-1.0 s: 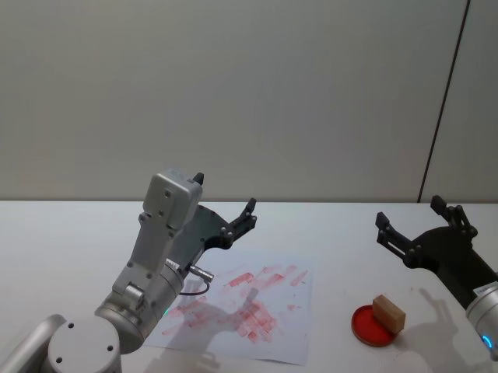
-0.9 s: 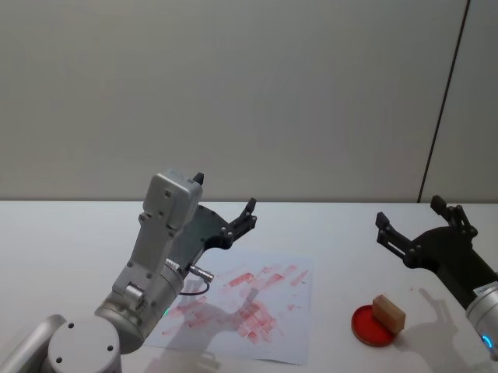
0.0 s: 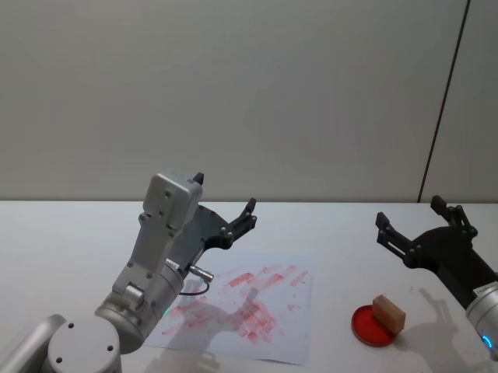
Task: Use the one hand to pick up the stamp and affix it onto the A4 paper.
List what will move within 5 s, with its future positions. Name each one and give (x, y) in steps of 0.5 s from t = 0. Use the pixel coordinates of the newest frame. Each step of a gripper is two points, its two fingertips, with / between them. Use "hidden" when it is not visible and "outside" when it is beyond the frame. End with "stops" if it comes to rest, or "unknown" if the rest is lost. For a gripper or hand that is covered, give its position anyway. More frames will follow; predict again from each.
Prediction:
wooden block stamp: (388, 314) (388, 314) (388, 314) (388, 314) (388, 314) (388, 314) (388, 314) (387, 313) (375, 304) (334, 267) (293, 277)
robot's right gripper: (382, 219)/(433, 202) (385, 223)/(435, 206) (396, 257)/(445, 238) (392, 303)/(438, 281) (376, 315)/(419, 291) (364, 320)/(406, 294) (362, 320)/(396, 299) (371, 314)/(385, 306) (369, 303)/(378, 298) (325, 262)/(335, 257) (276, 271)/(285, 265)

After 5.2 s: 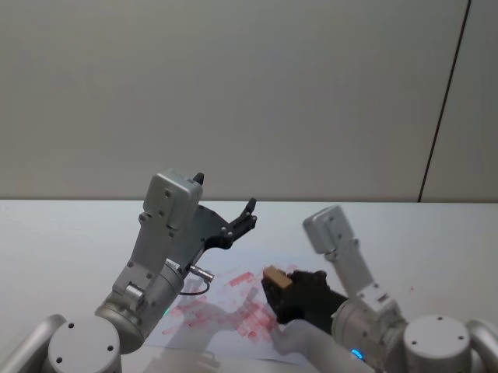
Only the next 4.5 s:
wooden block stamp: (277, 284) (270, 308) (269, 309) (283, 284) (324, 263) (359, 278) (370, 296) (381, 314) (382, 318) (379, 319)
robot's right gripper: (267, 284)/(276, 277) (262, 309)/(270, 303) (260, 313)/(269, 307) (265, 281)/(275, 276) (314, 255)/(323, 251) (355, 282)/(364, 277) (372, 304)/(381, 298) (370, 316)/(383, 308) (359, 324)/(391, 305) (356, 328)/(395, 304)

